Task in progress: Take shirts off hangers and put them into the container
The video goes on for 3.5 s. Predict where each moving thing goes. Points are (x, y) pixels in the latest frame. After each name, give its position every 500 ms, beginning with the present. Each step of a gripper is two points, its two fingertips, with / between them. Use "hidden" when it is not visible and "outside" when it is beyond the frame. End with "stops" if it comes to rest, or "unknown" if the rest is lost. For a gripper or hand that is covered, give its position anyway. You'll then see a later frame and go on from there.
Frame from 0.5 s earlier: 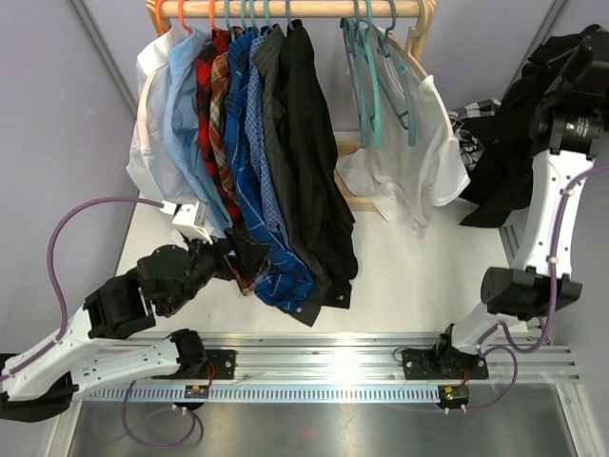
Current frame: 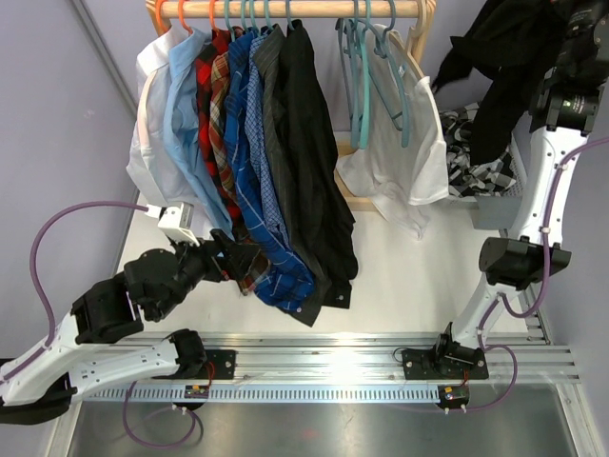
black shirt: (507, 59) (499, 93) (490, 127) (486, 149) stops
robot's right gripper: outside (504, 108)/(504, 108) (479, 154)/(479, 154) (473, 135)/(491, 156) (482, 80)/(514, 103) (383, 139)/(414, 130) (292, 165)/(324, 140) (275, 199)/(299, 167)

